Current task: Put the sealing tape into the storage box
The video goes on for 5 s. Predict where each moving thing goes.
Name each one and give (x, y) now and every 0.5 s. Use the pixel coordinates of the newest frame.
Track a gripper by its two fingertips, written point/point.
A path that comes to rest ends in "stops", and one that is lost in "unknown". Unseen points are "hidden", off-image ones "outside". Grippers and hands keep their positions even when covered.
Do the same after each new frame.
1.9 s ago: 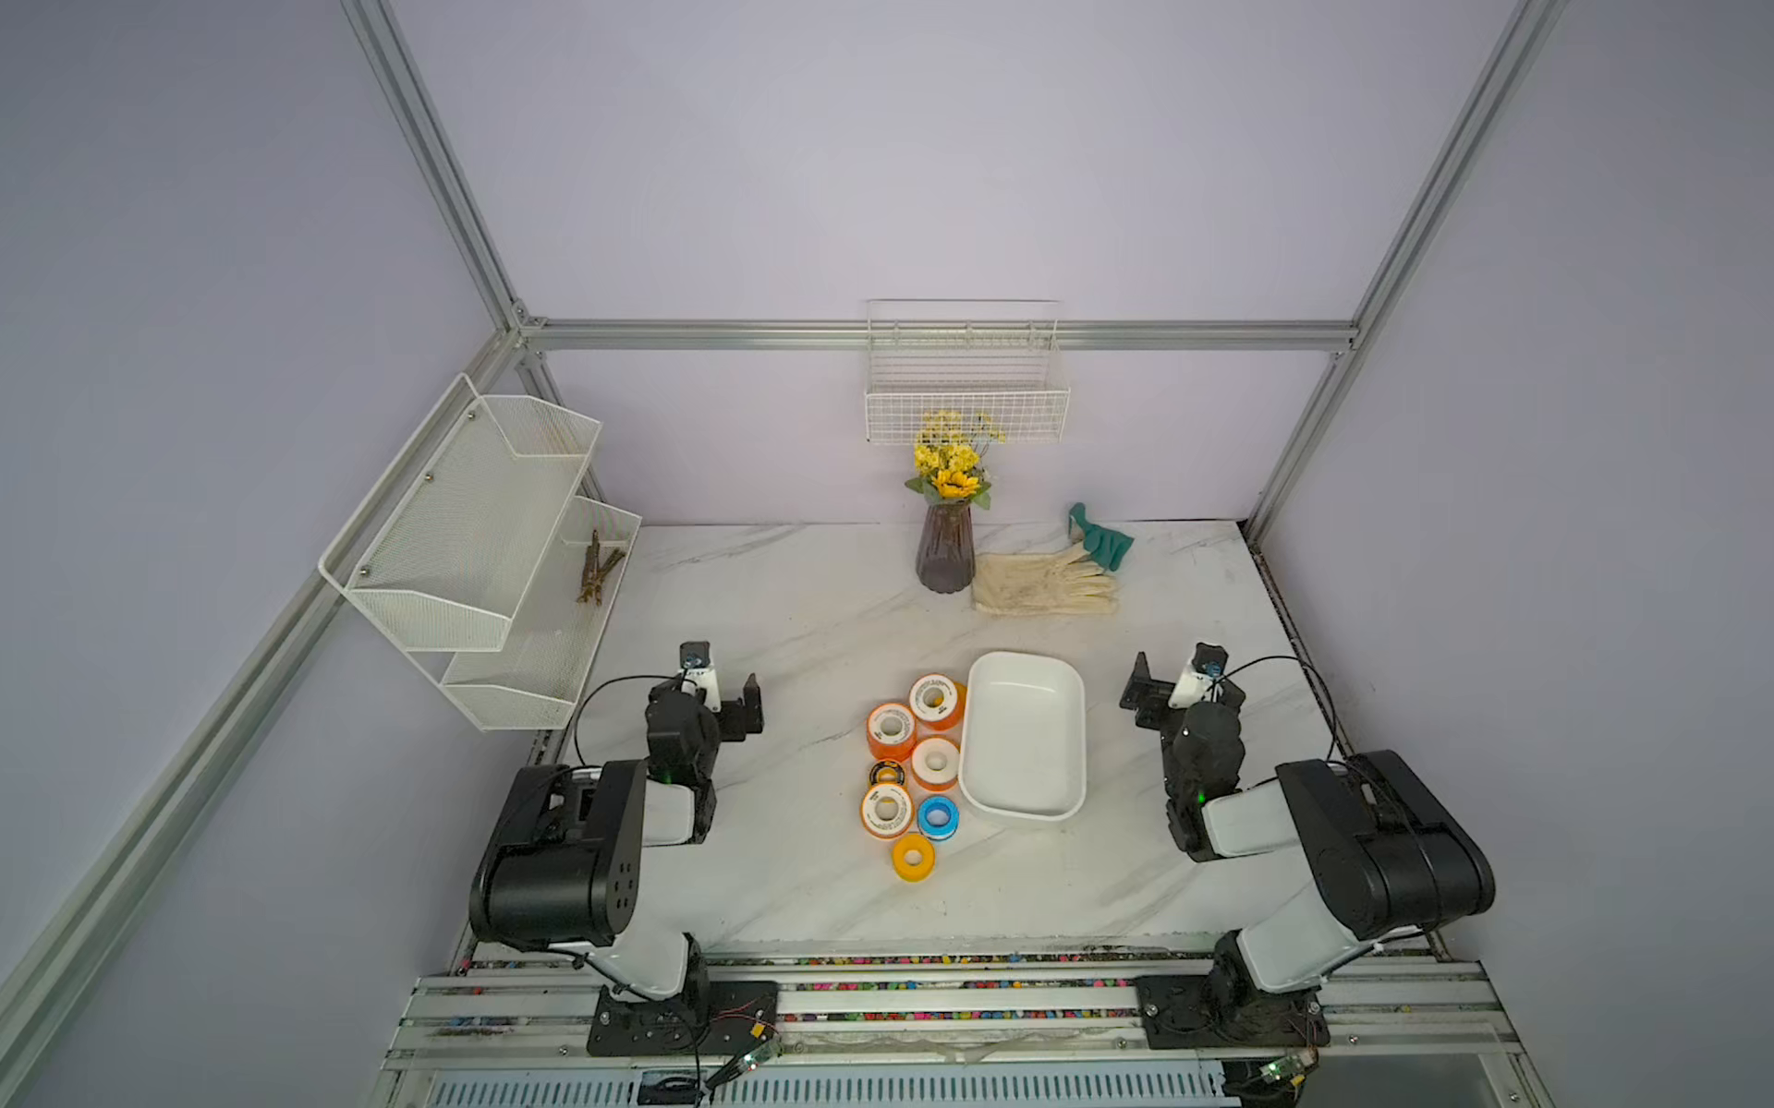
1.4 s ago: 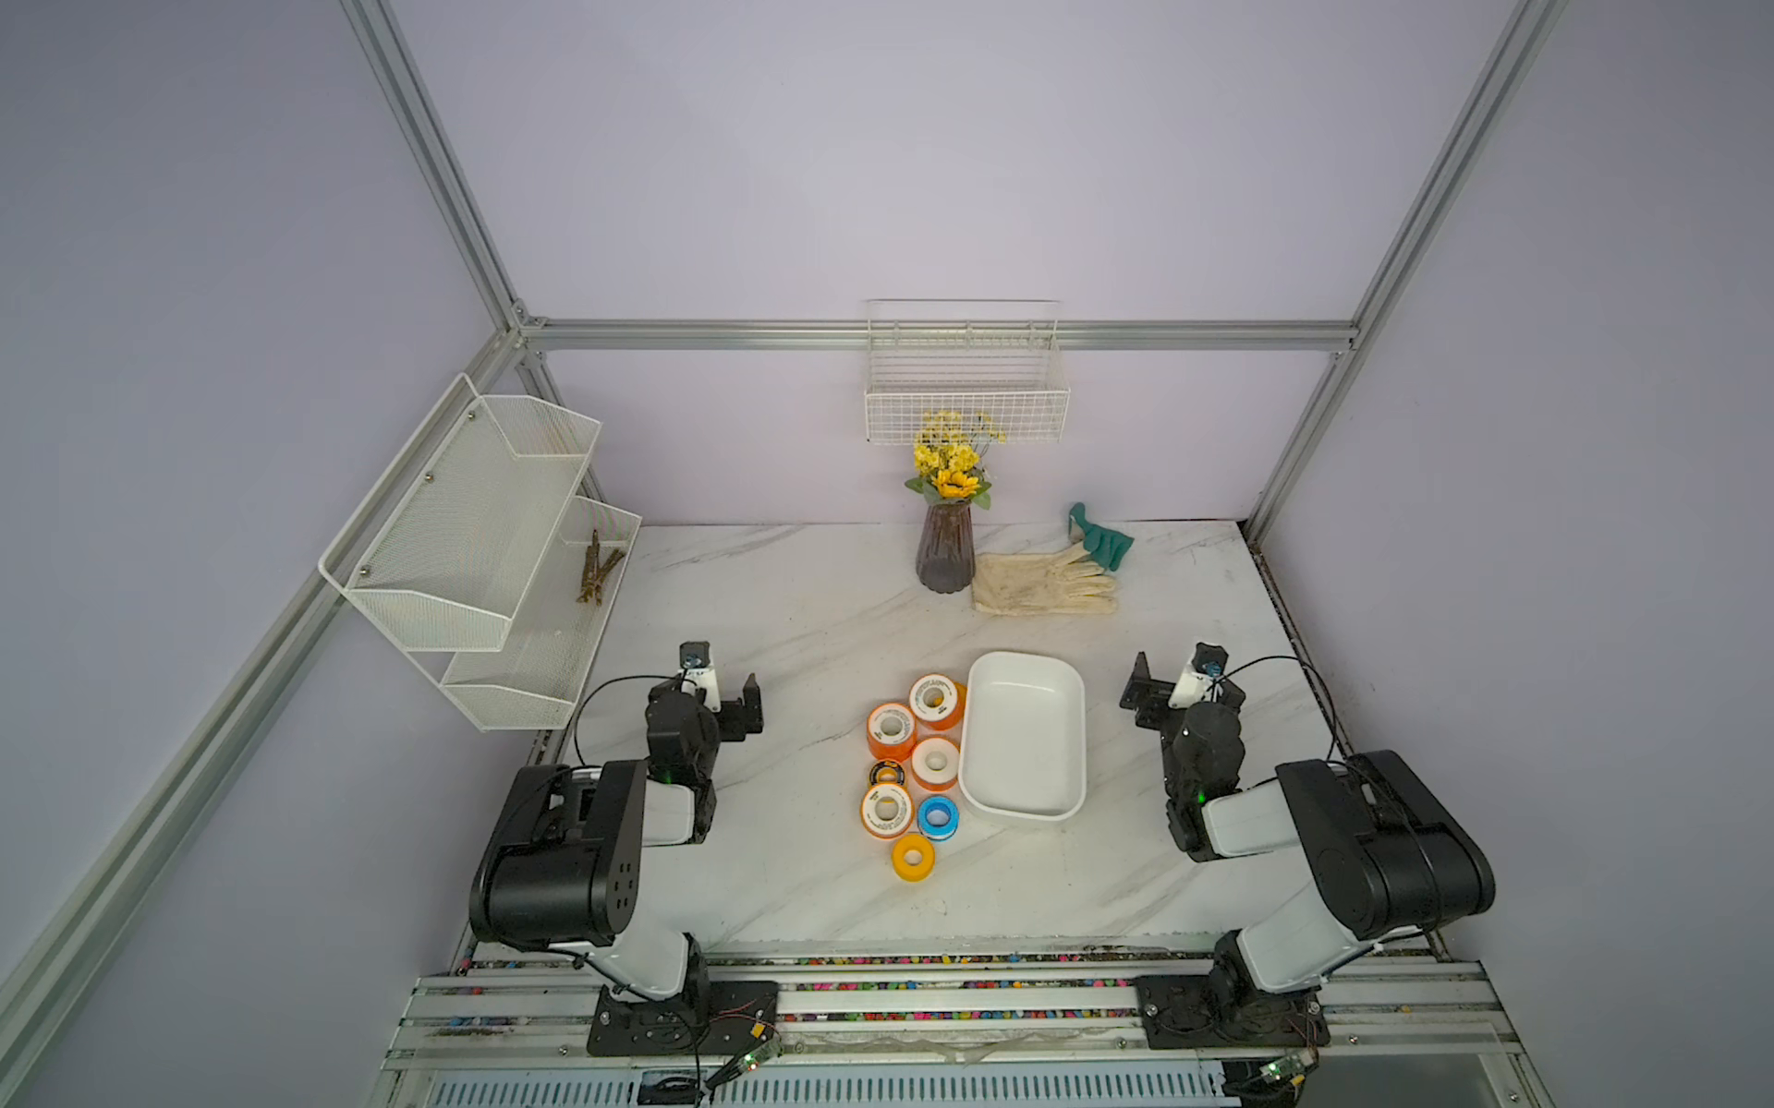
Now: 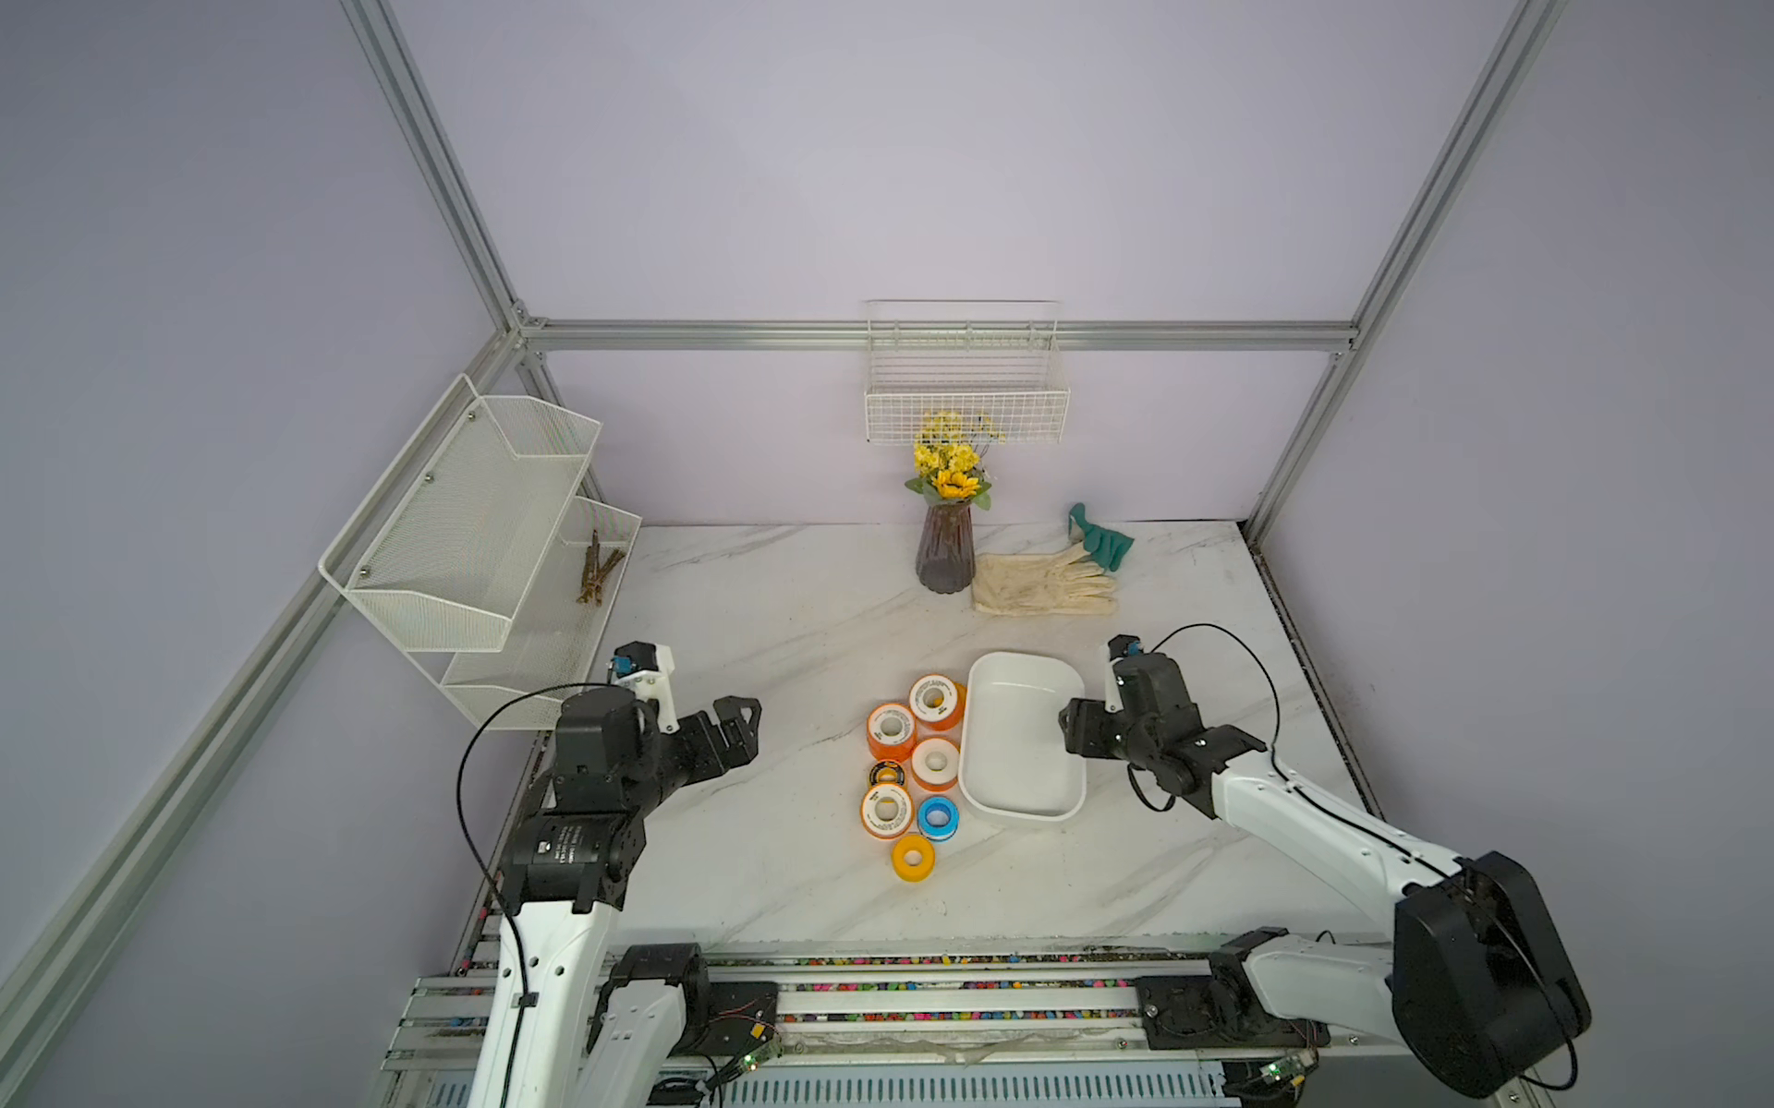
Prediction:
robot's left gripper: (691, 726)/(757, 705) (687, 727)/(752, 707) (688, 727)/(753, 707) (685, 729)/(752, 707) (707, 730)/(771, 710) (831, 697)/(898, 704) (907, 678)/(968, 694) (907, 690)/(967, 708) (908, 694)/(955, 708) (908, 692)/(949, 704) (967, 653)/(1009, 669)
robot's right gripper: (1060, 716)/(1101, 720) (1072, 725)/(1083, 725) (1086, 722)/(1092, 723) (1083, 725)/(1103, 726) (1107, 710)/(1150, 716) (1123, 719)/(1168, 726) stops

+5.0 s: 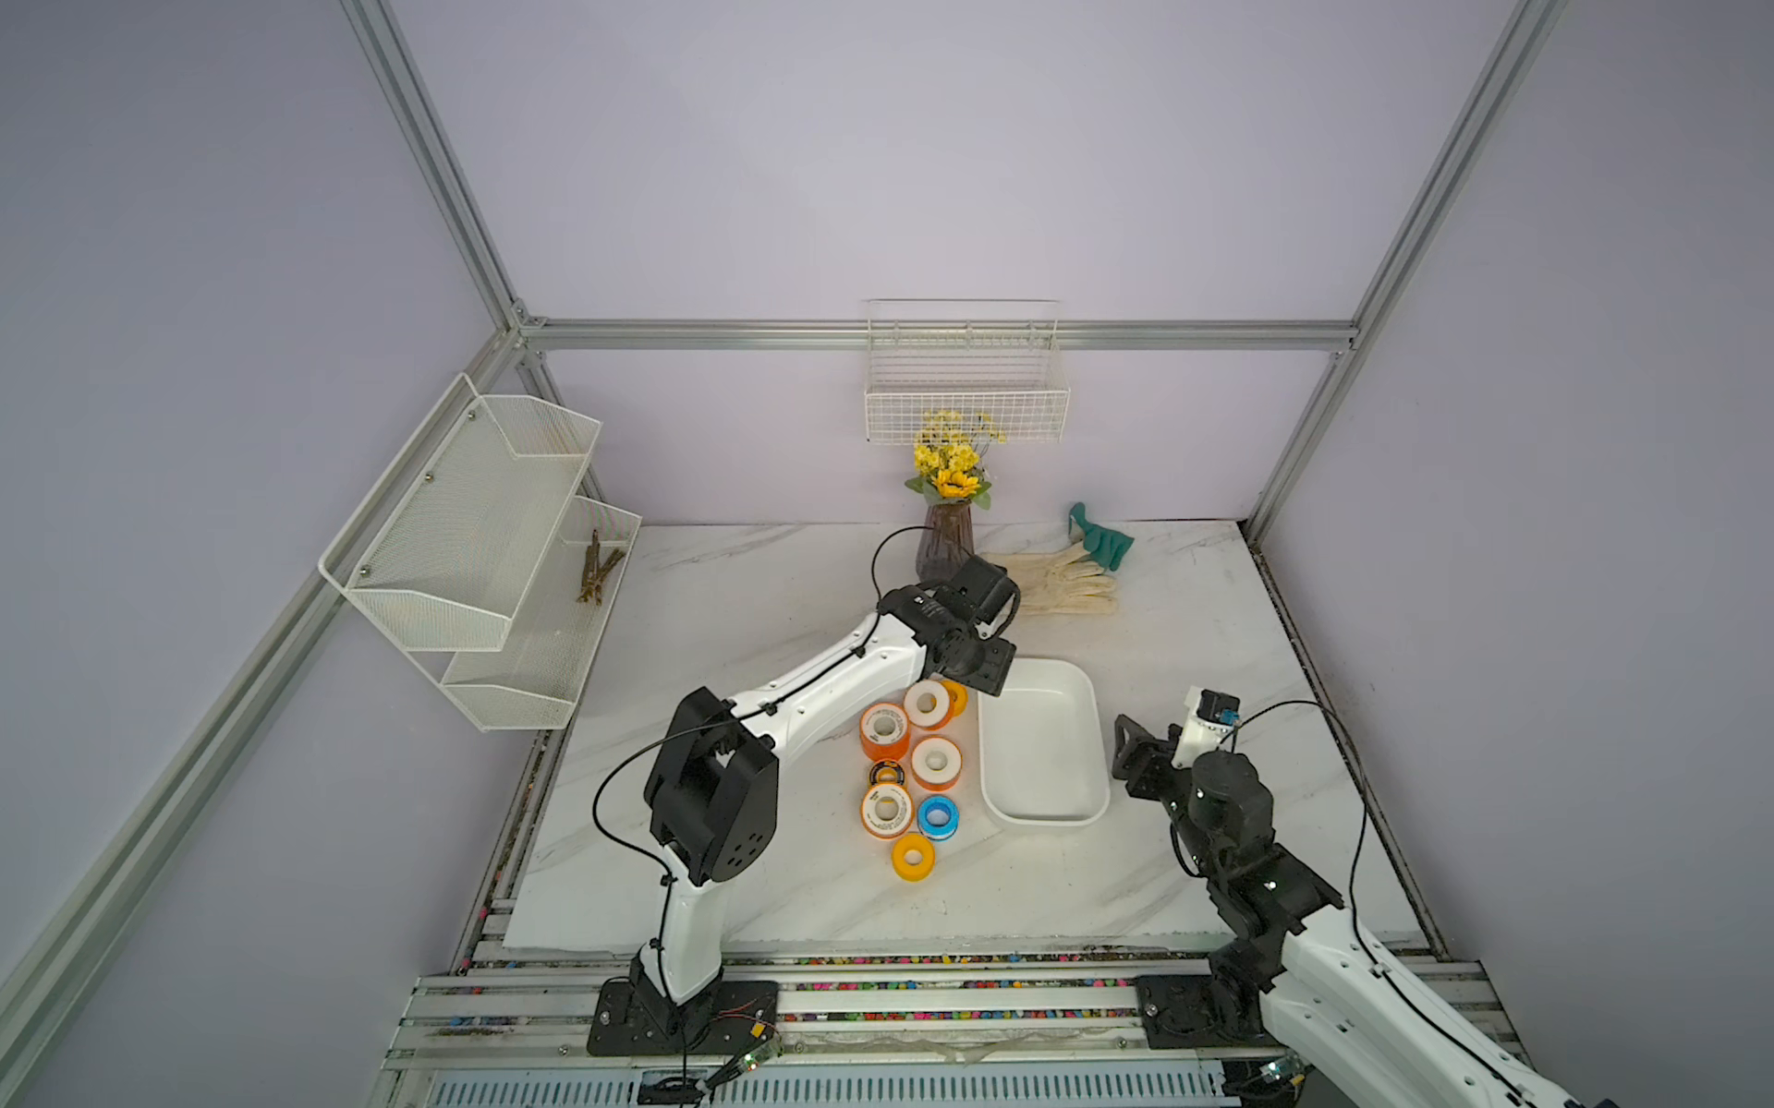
robot's left gripper: (959, 655)/(1001, 671) (1027, 693)/(1066, 713) (1024, 703)/(1065, 726) (1020, 698)/(1069, 725) (1020, 702)/(1028, 706) (1018, 727)/(1019, 727) (1024, 733)/(1025, 733) (1032, 728)/(1033, 729) (1022, 721)/(1037, 730) (960, 668)/(1010, 691) (728, 707)/(813, 714)
robot's right gripper: (1118, 720)/(1168, 729) (1118, 720)/(1168, 729) (1116, 720)/(1166, 729) (1116, 720)/(1165, 728) (1115, 720)/(1164, 729) (1115, 720)/(1164, 729) (1115, 720)/(1164, 729) (1115, 720)/(1164, 729) (1115, 720)/(1164, 729) (1108, 703)/(1158, 710) (979, 658)/(1031, 650)

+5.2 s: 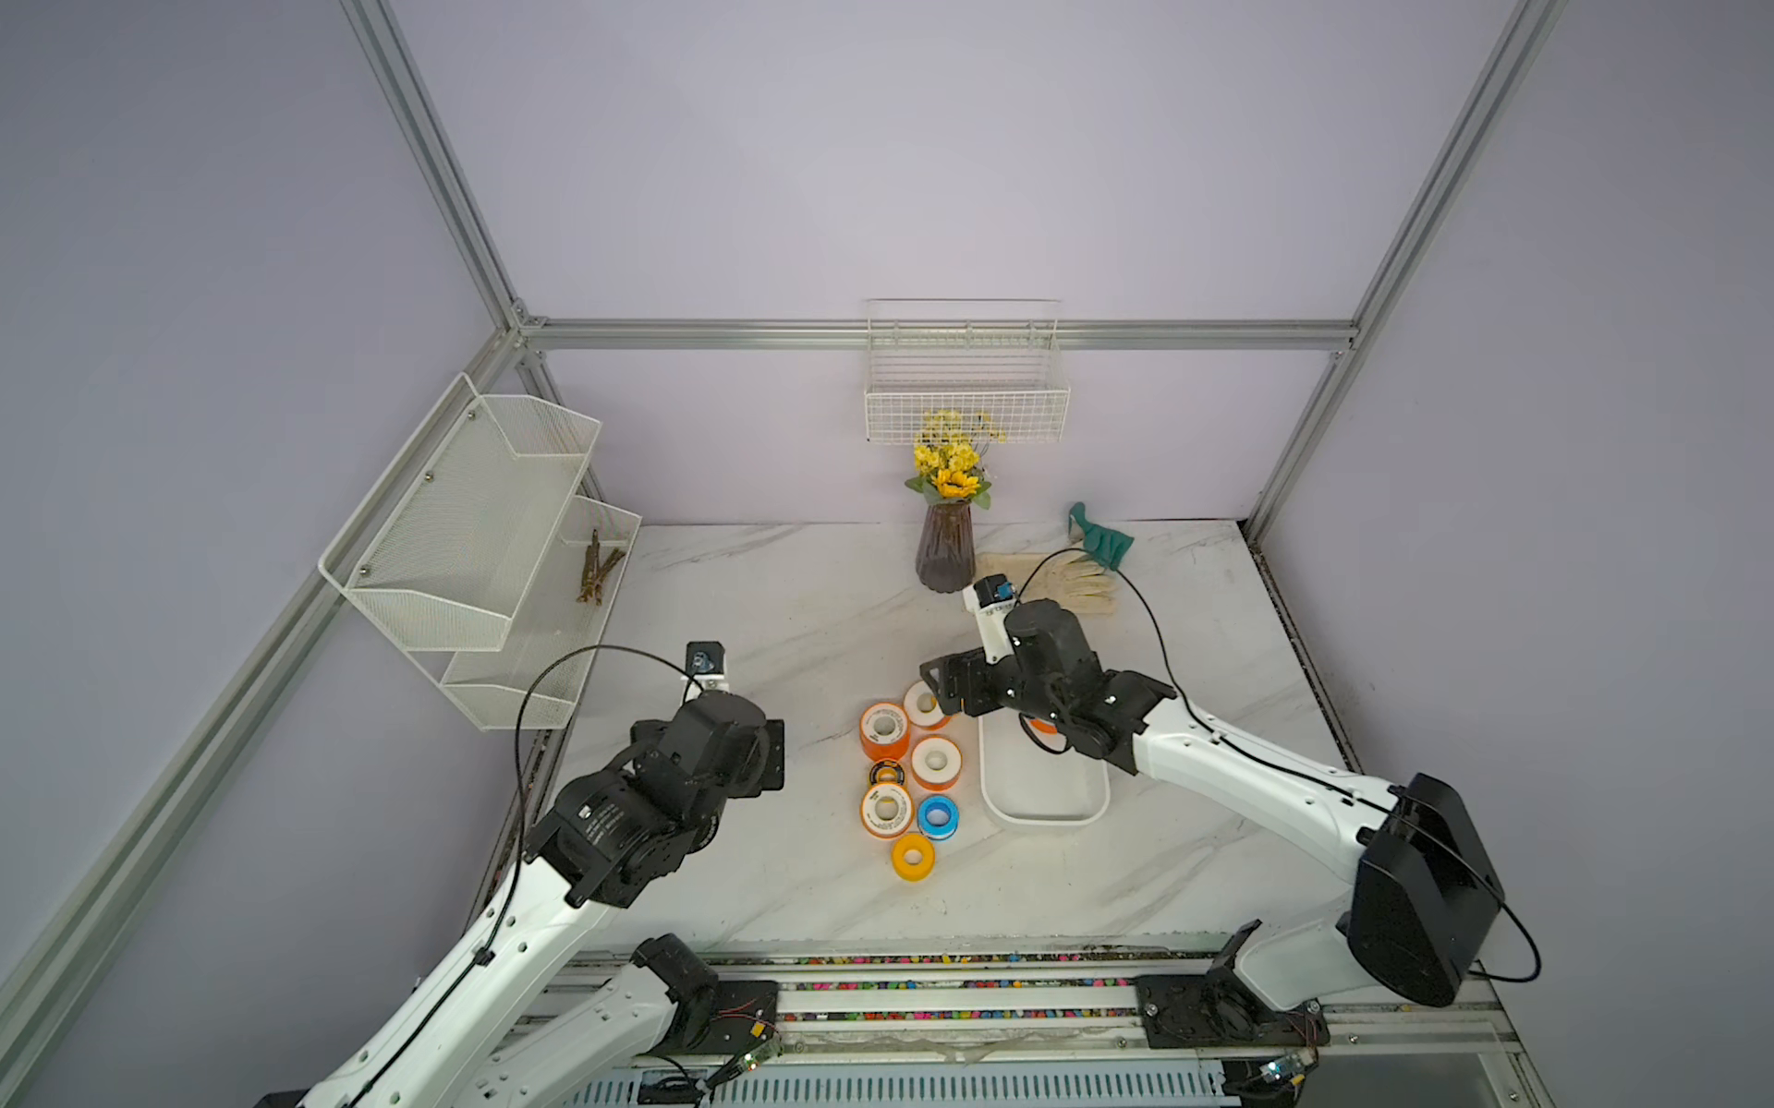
thick orange tape roll: (884, 729) (884, 729) (884, 729) (887, 731) (887, 731) (887, 731) (887, 731) (888, 725) (911, 705) (984, 690) hidden
robot's right gripper: (920, 672)/(972, 657) (838, 725)/(892, 697) (849, 728)/(904, 695) (856, 731)/(906, 700) (853, 735)/(905, 704) (855, 738)/(906, 708) (860, 741)/(904, 714) (863, 737)/(905, 712) (875, 714)/(919, 692) (982, 698)/(1029, 688) (1000, 735)/(1046, 727)

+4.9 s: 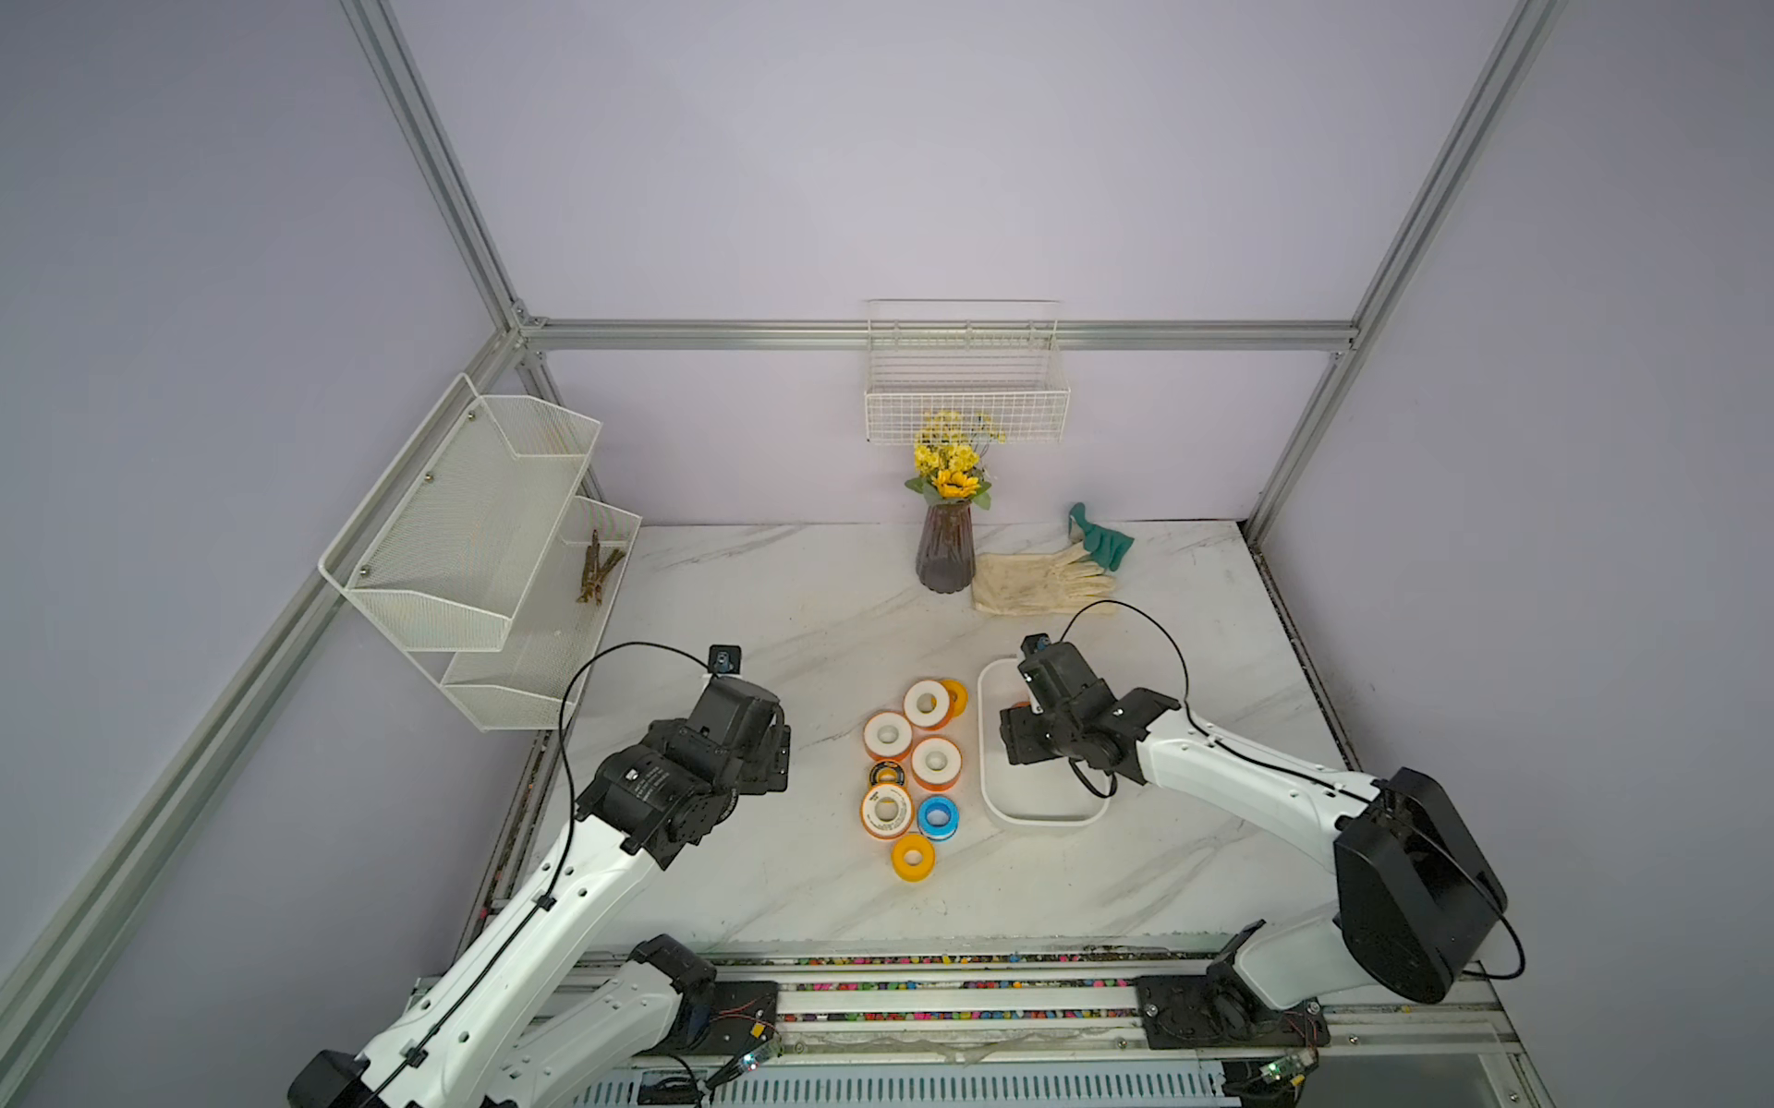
robot's left gripper: (687, 738)/(769, 741) (687, 738)/(769, 741) (688, 738)/(770, 742) (690, 738)/(772, 743) (691, 739)/(773, 744) (693, 738)/(774, 743) (693, 738)/(774, 743) (693, 738)/(775, 743) (736, 737)/(814, 741) (858, 704)/(924, 719) (903, 683)/(963, 700)
robot's right gripper: (1003, 732)/(1048, 724) (994, 748)/(1040, 739) (989, 750)/(1044, 740) (1017, 731)/(1043, 727) (1037, 773)/(1043, 772) (1024, 775)/(1029, 775) (1013, 766)/(1019, 765) (1018, 721)/(1029, 720) (1057, 715)/(1095, 715) (1066, 705)/(1118, 710) (1067, 704)/(1119, 710)

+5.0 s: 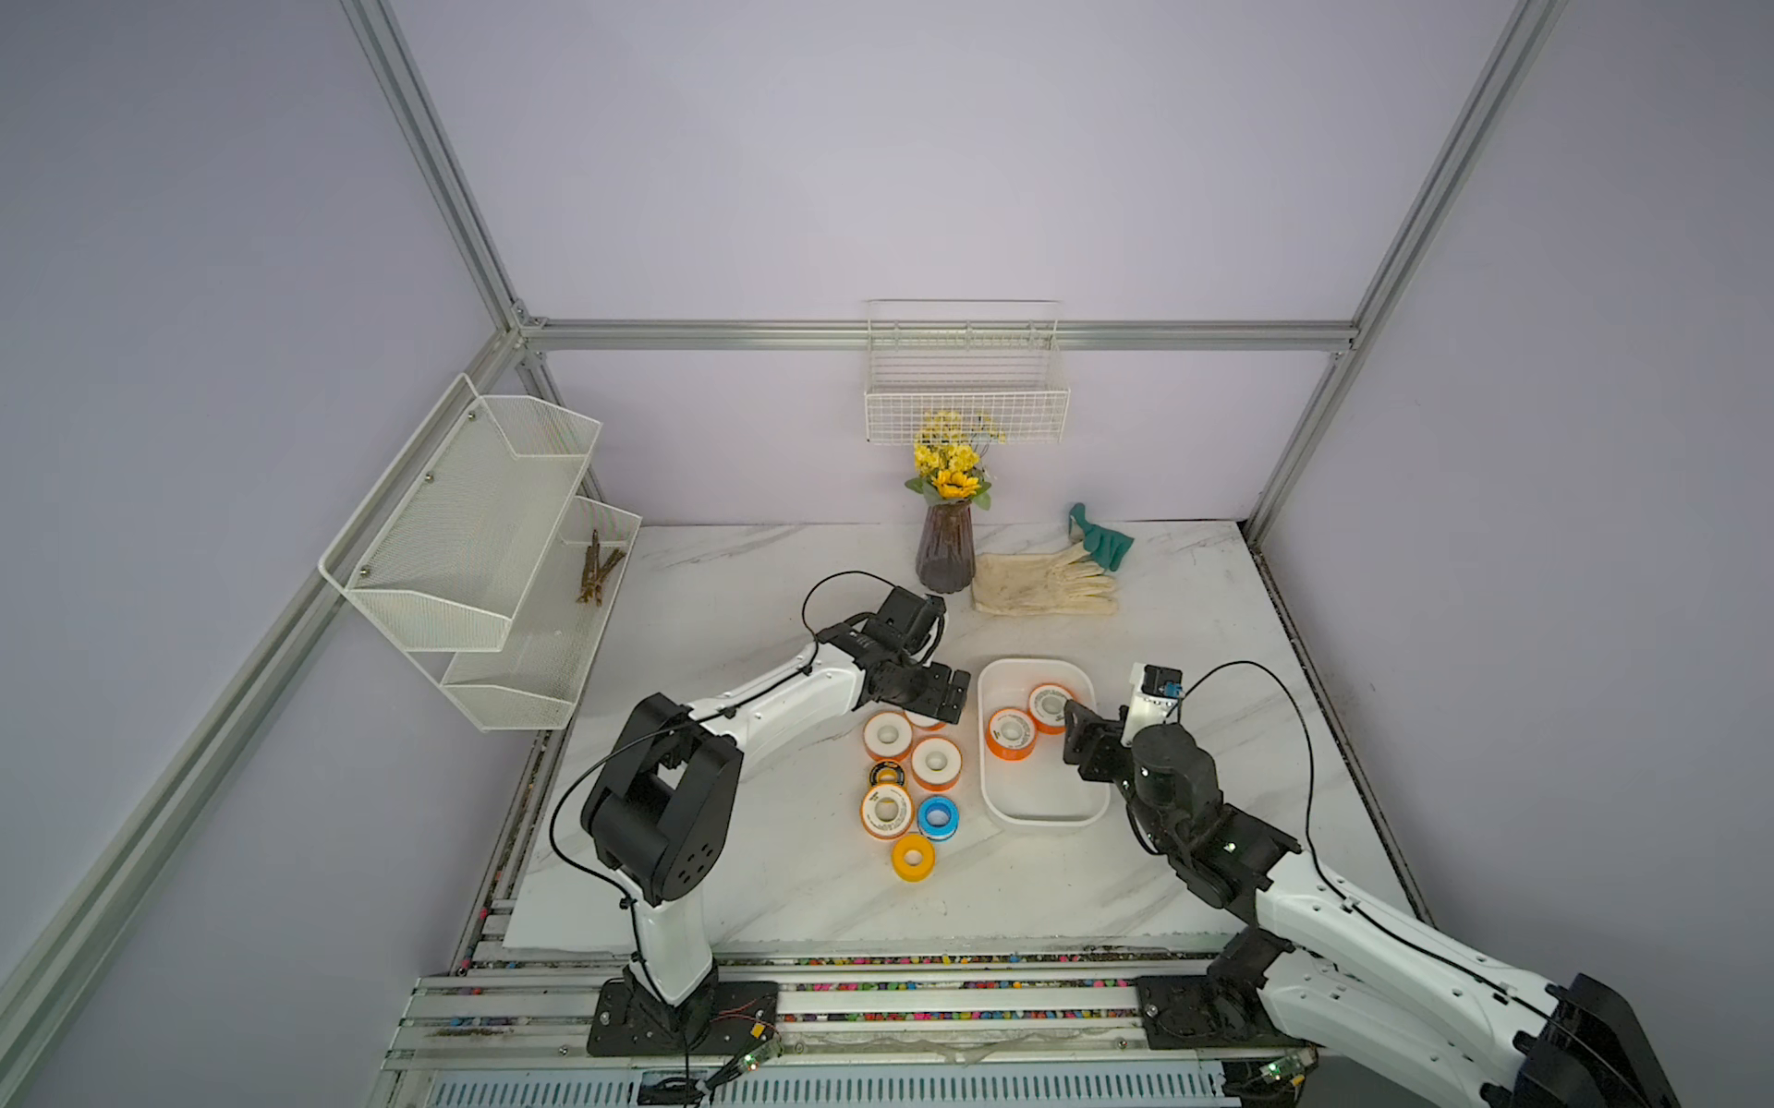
orange-rimmed white tape roll: (929, 704) (929, 704) (927, 704) (924, 704) (918, 699) hidden (1031, 756) (1028, 770) stops
robot's left gripper: (903, 683)/(963, 700) (900, 695)/(958, 709) (907, 693)/(957, 703) (911, 699)/(951, 706) (905, 696)/(944, 704) (989, 686)/(1030, 705) (1023, 745)/(1062, 768) (1019, 751)/(1065, 778) (1024, 751)/(1064, 775) (1020, 768)/(1021, 769) (1007, 793)/(1008, 793)
robot's right gripper: (1067, 704)/(1119, 710) (1068, 704)/(1119, 710) (1068, 704)/(1119, 710) (1068, 704)/(1119, 710) (1068, 704)/(1119, 710) (1093, 695)/(1138, 708) (1121, 699)/(1162, 718) stops

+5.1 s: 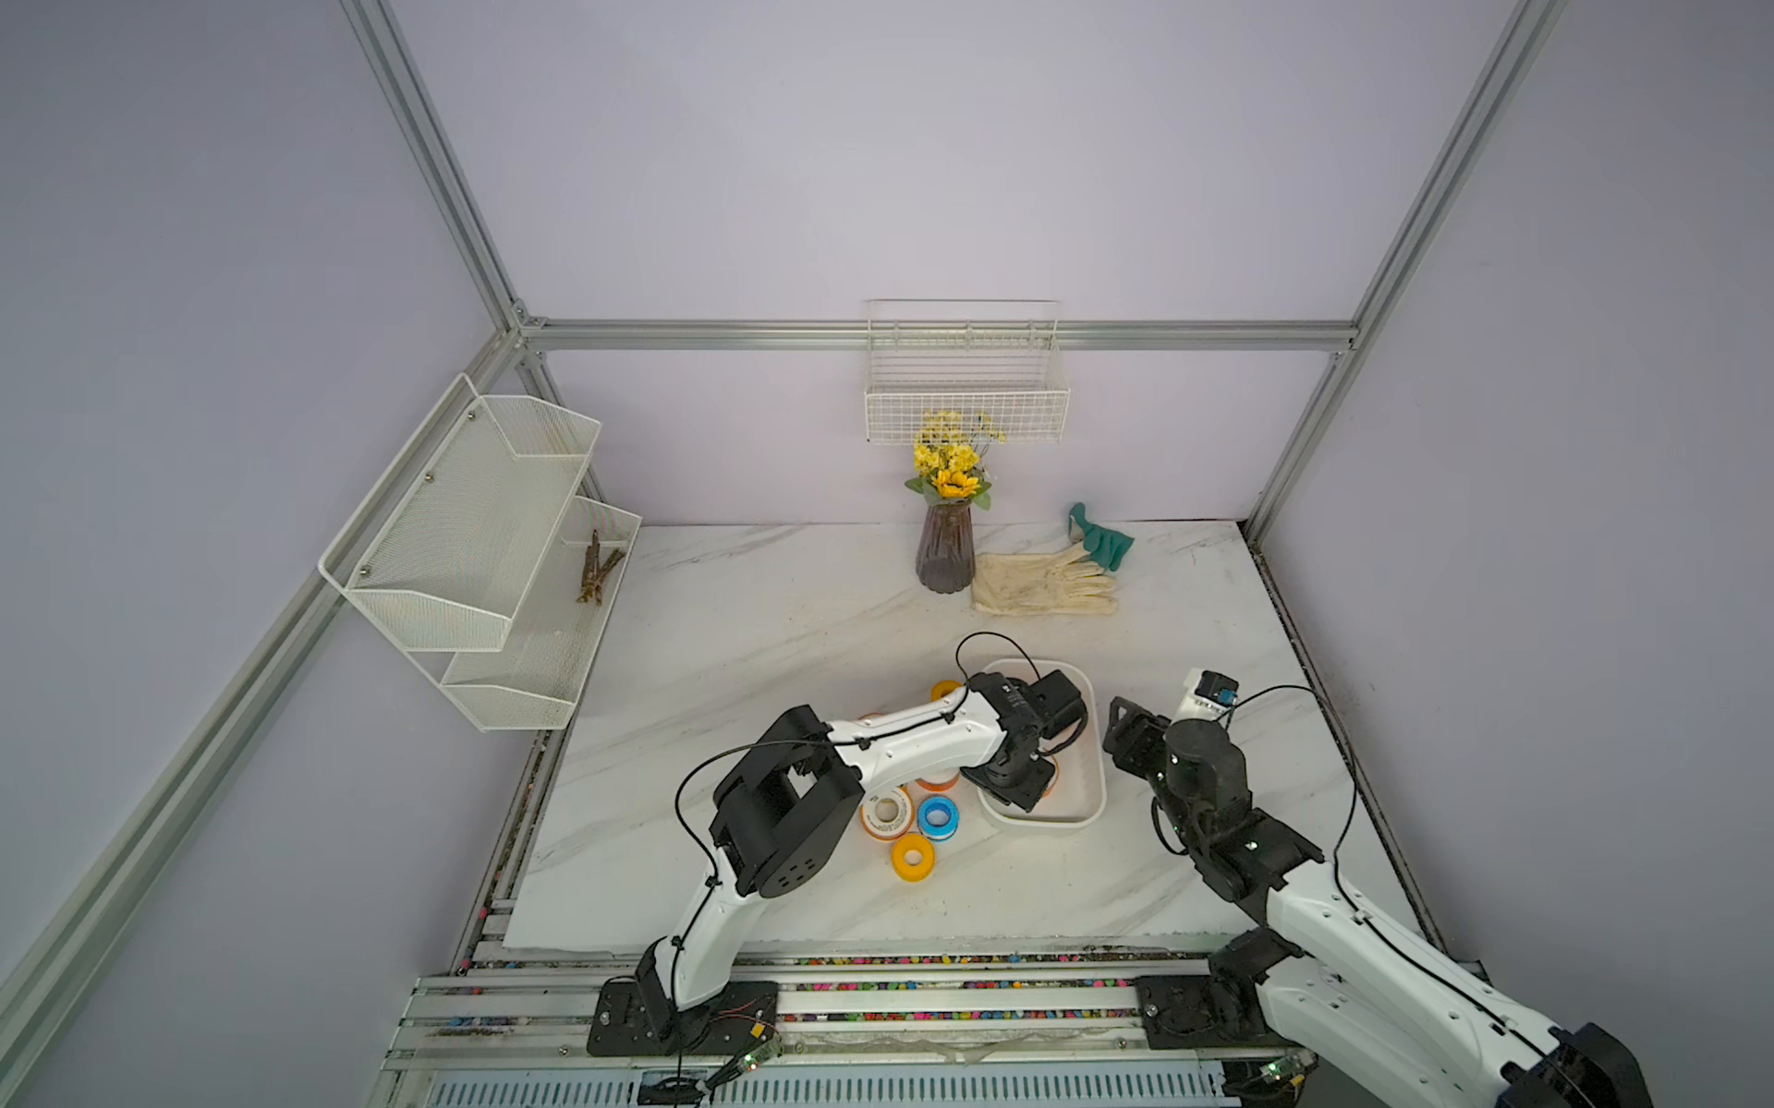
robot's left gripper: (1010, 791)/(1011, 791) (1024, 781)/(1025, 782) (1012, 784)/(1013, 784) (1021, 782)/(1021, 783) (1033, 774)/(1034, 775) (1032, 767)/(1032, 767) (863, 704)/(930, 731) (706, 727)/(790, 730) stops
robot's right gripper: (1116, 701)/(1157, 720) (1114, 702)/(1155, 720) (1113, 702)/(1154, 720) (1113, 702)/(1153, 720) (1112, 703)/(1153, 720) (1111, 703)/(1153, 722) (1063, 694)/(1107, 702) (903, 677)/(951, 668) (841, 731)/(896, 710) (839, 747)/(893, 721) (847, 752)/(895, 728)

